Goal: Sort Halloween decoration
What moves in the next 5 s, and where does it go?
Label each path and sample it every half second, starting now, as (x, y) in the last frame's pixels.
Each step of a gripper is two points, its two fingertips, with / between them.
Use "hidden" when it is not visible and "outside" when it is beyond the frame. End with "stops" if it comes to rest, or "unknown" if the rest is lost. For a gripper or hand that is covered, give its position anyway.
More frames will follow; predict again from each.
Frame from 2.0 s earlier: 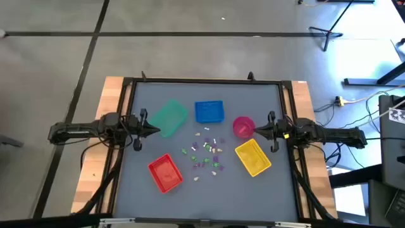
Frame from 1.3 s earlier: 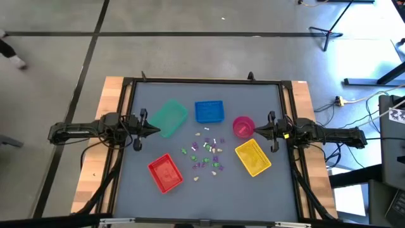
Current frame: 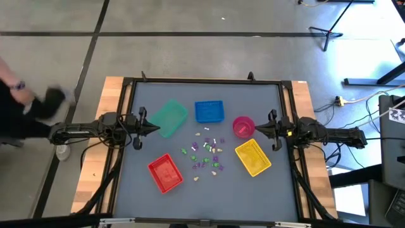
robot's left gripper: (160, 128)/(160, 128) (160, 121)/(160, 121) (160, 117)/(160, 117) stops
robot's right gripper: (255, 127)/(255, 127) (268, 118)/(267, 113) (251, 120)/(250, 112) (225, 138)/(224, 130) (220, 149)/(219, 142) (220, 153)/(219, 146) (219, 154)/(218, 147) (219, 152)/(218, 149) (219, 152)/(218, 150) (224, 148)/(224, 146) (238, 135)/(238, 133)

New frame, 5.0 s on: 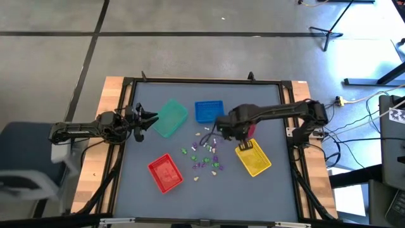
robot's left gripper: (159, 115)/(159, 119) (158, 113)/(158, 117) (158, 113)/(158, 117) (163, 116)/(163, 120) (187, 126)/(187, 131) (203, 147)/(202, 151) (199, 159)/(198, 163) (196, 156)/(194, 161) (196, 156)/(194, 161) (195, 158)/(194, 160) (197, 158)/(196, 159)
robot's right gripper: (238, 135)/(238, 133) (245, 126)/(244, 124) (244, 127)/(243, 122) (243, 127)/(243, 121) (244, 126)/(244, 120) (242, 124)/(242, 118) stops

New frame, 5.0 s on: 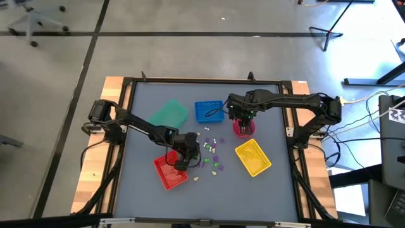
robot's left gripper: (197, 157)/(197, 159) (201, 139)/(201, 141) (183, 118)/(183, 120) (172, 115)/(173, 116) (172, 113)/(173, 118) (172, 115)/(175, 120) (174, 120)/(176, 126) (176, 121)/(178, 127) stops
robot's right gripper: (240, 124)/(240, 118) (240, 124)/(240, 118) (240, 124)/(240, 118) (240, 124)/(240, 118) (239, 123)/(239, 117) (230, 124)/(228, 118) (221, 137)/(217, 131) (223, 141)/(218, 136) stops

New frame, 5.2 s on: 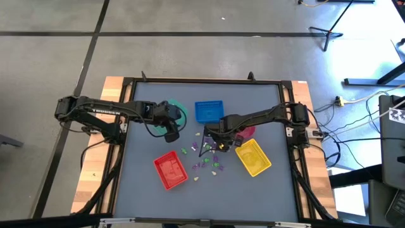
robot's left gripper: (178, 120)/(180, 126) (178, 120)/(180, 126) (178, 120)/(180, 126) (178, 120)/(180, 126) (178, 120)/(180, 126) (178, 120)/(180, 126) (180, 125)/(182, 131) (189, 133)/(189, 140) (199, 141)/(198, 148) (191, 148)/(189, 154) (184, 150)/(183, 156)
robot's right gripper: (224, 140)/(218, 138) (225, 140)/(220, 138) (225, 140)/(220, 138) (223, 139)/(222, 139) (222, 130)/(222, 130) (211, 117)/(211, 116) (211, 111)/(210, 110) (212, 111)/(209, 107) (219, 104)/(217, 99) (230, 120)/(228, 114) (230, 121)/(229, 115)

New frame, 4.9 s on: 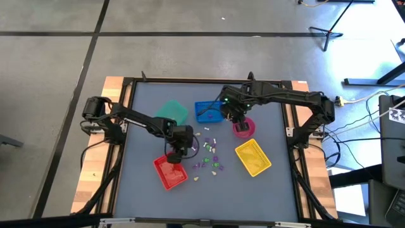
robot's left gripper: (186, 150)/(184, 155) (183, 151)/(182, 157) (186, 148)/(185, 154) (185, 149)/(184, 155) (184, 152)/(184, 153) (188, 149)/(188, 150) (186, 133)/(186, 135) (172, 116)/(172, 118) (168, 113)/(169, 114) (169, 111)/(169, 116) (171, 114)/(172, 120)
robot's right gripper: (230, 121)/(229, 115) (230, 121)/(228, 115) (229, 120)/(228, 115) (229, 120)/(228, 115) (229, 120)/(228, 115) (237, 125)/(236, 120) (244, 125)/(242, 120) (242, 127)/(241, 122) (235, 126)/(234, 121) stops

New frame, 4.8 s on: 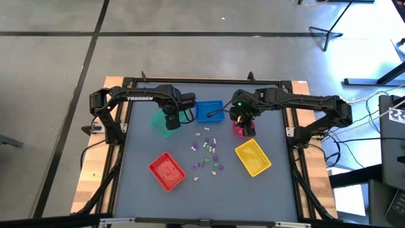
robot's left gripper: (169, 110)/(171, 117) (180, 117)/(181, 122) (198, 122)/(198, 128) (200, 130)/(201, 136) (198, 131)/(199, 137) (199, 132)/(200, 137) (198, 133)/(199, 139) (198, 136)/(199, 137) (199, 136)/(199, 137) (208, 137)/(208, 139) (222, 130)/(222, 132)
robot's right gripper: (235, 126)/(234, 121) (235, 126)/(234, 121) (234, 125)/(233, 120) (232, 125)/(232, 120) (232, 125)/(232, 120) (232, 125)/(231, 119) (232, 125)/(231, 119) (232, 125)/(231, 119) (232, 125)/(231, 119) (232, 125)/(231, 119) (227, 119)/(227, 113)

